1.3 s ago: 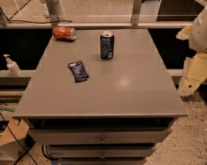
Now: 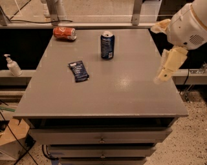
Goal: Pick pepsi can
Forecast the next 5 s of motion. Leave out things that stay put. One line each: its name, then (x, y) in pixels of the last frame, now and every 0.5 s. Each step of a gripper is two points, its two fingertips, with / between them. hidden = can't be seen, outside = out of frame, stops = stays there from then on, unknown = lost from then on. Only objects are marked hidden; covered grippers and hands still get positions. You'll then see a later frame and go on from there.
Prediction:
blue pepsi can: (107, 45) (107, 45) (107, 45) (107, 45) (107, 45) (107, 45) (107, 45) (107, 45) (107, 45) (108, 33) (110, 21)
robot gripper: (157, 81)/(152, 29) (144, 73)/(142, 25) (139, 69)/(140, 25) (133, 65)/(137, 24) (124, 58)/(133, 19) (117, 56)/(128, 21) (111, 54)/(121, 23) (105, 53)/(113, 27) (101, 48)/(106, 31) (101, 35)/(106, 18) (102, 22)/(106, 5)

